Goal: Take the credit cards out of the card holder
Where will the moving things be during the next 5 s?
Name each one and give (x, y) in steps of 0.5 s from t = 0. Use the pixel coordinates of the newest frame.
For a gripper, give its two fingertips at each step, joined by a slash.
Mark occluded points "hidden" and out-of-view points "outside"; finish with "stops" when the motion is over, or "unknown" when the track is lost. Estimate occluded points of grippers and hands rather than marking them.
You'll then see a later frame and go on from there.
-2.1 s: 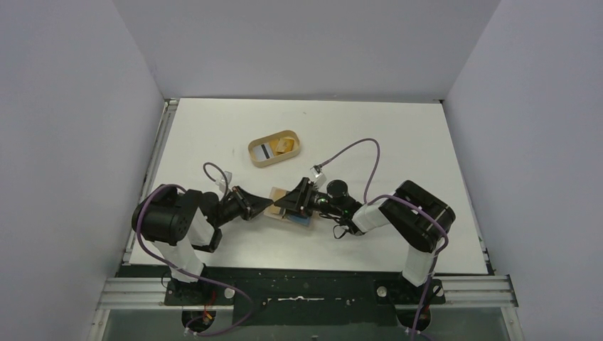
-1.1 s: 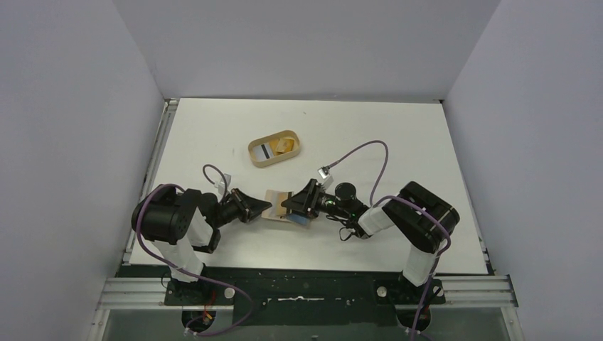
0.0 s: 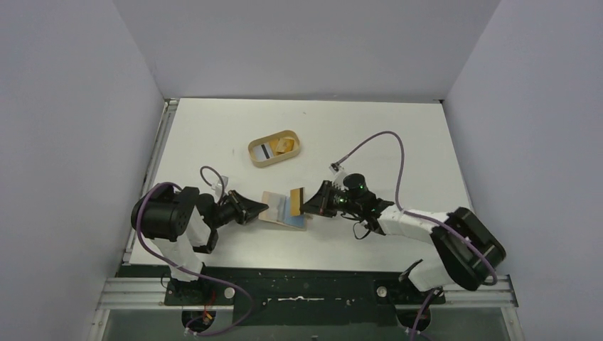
tan card holder with blue sleeves: (285, 210) (284, 213) (284, 218) (284, 219) (284, 218) (284, 217) (283, 219) (283, 224) stops
gold credit card with black stripe: (297, 201) (283, 143) (288, 133) (286, 142) stops
robot's left gripper: (268, 206)/(268, 206) (266, 210)/(266, 210) (266, 214)/(266, 214) (266, 215)/(266, 215) (266, 215)/(266, 215) (273, 212)/(273, 212) (267, 214)/(267, 214) (265, 218)/(268, 216) (265, 222)/(265, 222) stops
robot's right gripper: (300, 209)/(300, 209) (285, 150)/(285, 150) (292, 139)/(292, 139) (290, 148)/(290, 148) (285, 141)/(295, 140) (276, 157)/(290, 152) (269, 206)/(284, 200) (265, 213)/(280, 207) (264, 215)/(279, 209) (271, 219)/(285, 212) (301, 199)/(318, 191)

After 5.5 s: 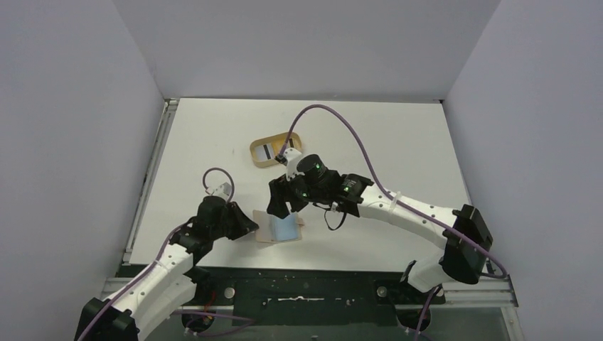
tan card holder with blue sleeves: (278, 226) (291, 226) (292, 221) (296, 224) (295, 224) (292, 222) (295, 220) (296, 218) (297, 215) (290, 210) (289, 209)
robot's left gripper: (257, 225)/(257, 225) (275, 216)/(275, 216) (284, 205)/(284, 205) (288, 215)/(288, 215) (273, 216)/(273, 216) (269, 224)/(269, 224) (274, 223)/(274, 223) (276, 220)/(276, 220) (277, 218)/(277, 218) (275, 216)/(275, 216) (276, 214)/(278, 212)
robot's right gripper: (269, 209)/(283, 199) (318, 179)/(334, 177) (338, 183)/(354, 183) (355, 182)/(372, 185) (340, 184)/(355, 185) (285, 201)/(295, 199) (274, 219)/(287, 217) (279, 221)/(294, 219) (277, 214)/(292, 214) (274, 204)/(285, 207) (275, 204)/(286, 207)

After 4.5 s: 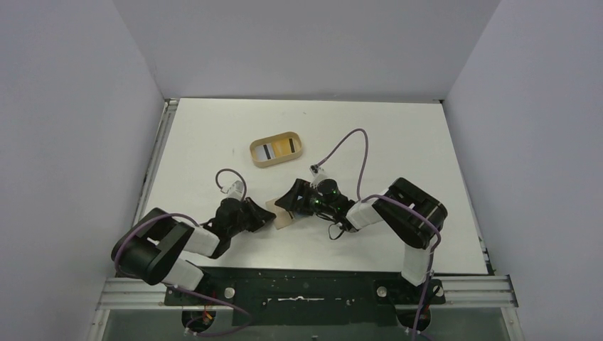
tan card holder with blue sleeves: (290, 210) (289, 209) (287, 212) (284, 216) (281, 219) (281, 219) (281, 219) (280, 208) (279, 197) (279, 188) (279, 188)
gold credit card with black stripe: (283, 213) (283, 212) (280, 215) (276, 219) (272, 223) (272, 222) (272, 222) (272, 210) (272, 198) (271, 188) (271, 189)
robot's left gripper: (275, 216)/(275, 216) (275, 215)/(278, 212) (283, 215)/(283, 215) (276, 218)/(278, 214) (267, 216)/(270, 209) (262, 213)/(263, 210) (262, 213)/(262, 213) (264, 187)/(264, 187) (264, 177)/(264, 177) stops
robot's right gripper: (275, 204)/(285, 207) (275, 204)/(286, 207) (271, 214)/(281, 217) (276, 216)/(285, 219) (277, 218)/(285, 221) (277, 218)/(285, 222) (276, 219)/(285, 222) (268, 200)/(280, 200) (278, 193)/(293, 193) (271, 193)/(284, 192) (276, 193)/(290, 190)

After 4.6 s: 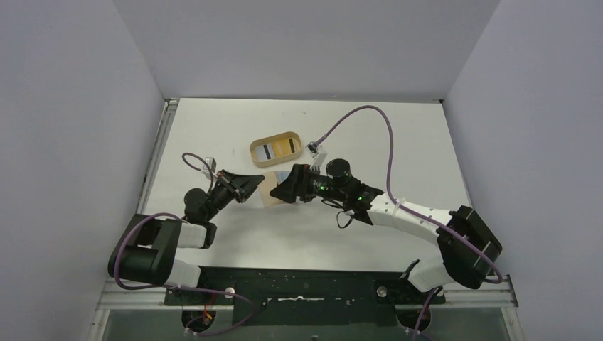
robot's right gripper: (271, 193)/(283, 191) (280, 188)/(295, 185) (273, 189)/(288, 184) (267, 192)/(280, 188) (264, 189)/(276, 188) (263, 191)/(274, 190) (260, 192)/(270, 191) (263, 196)/(268, 197) (268, 190)/(270, 190) stops

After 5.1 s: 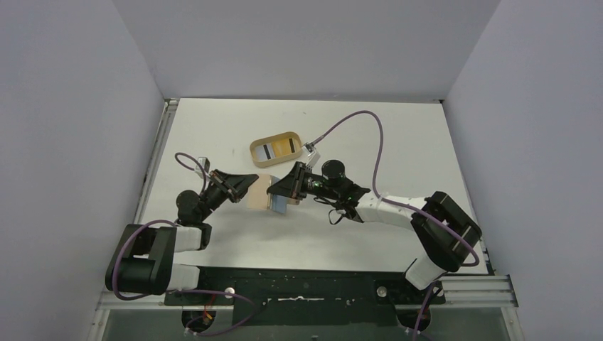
tan card holder with blue sleeves: (270, 193) (271, 196) (264, 194) (260, 200) (260, 213) (260, 223) (259, 228) (268, 222) (286, 209) (292, 202) (292, 201)
gold credit card with black stripe: (263, 192) (265, 195) (278, 196) (288, 162) (284, 146) (285, 141) (287, 143) stops
robot's left gripper: (258, 175)/(258, 175) (258, 178)/(258, 178) (251, 176)/(251, 176) (249, 181)/(249, 181) (248, 195)/(248, 195) (247, 207)/(247, 207) (243, 211)/(243, 211) (246, 214)/(246, 214) (268, 201)/(268, 201) (269, 183)/(280, 171) (224, 163)/(245, 153)
robot's right gripper: (268, 190)/(268, 190) (270, 192)/(270, 192) (285, 194)/(285, 194) (300, 166)/(300, 166) (287, 139)/(287, 139) (288, 133)/(288, 133) (291, 141)/(291, 141) (286, 132)/(297, 135) (313, 112)/(327, 115) (326, 138)/(346, 139) (344, 157)/(368, 159)

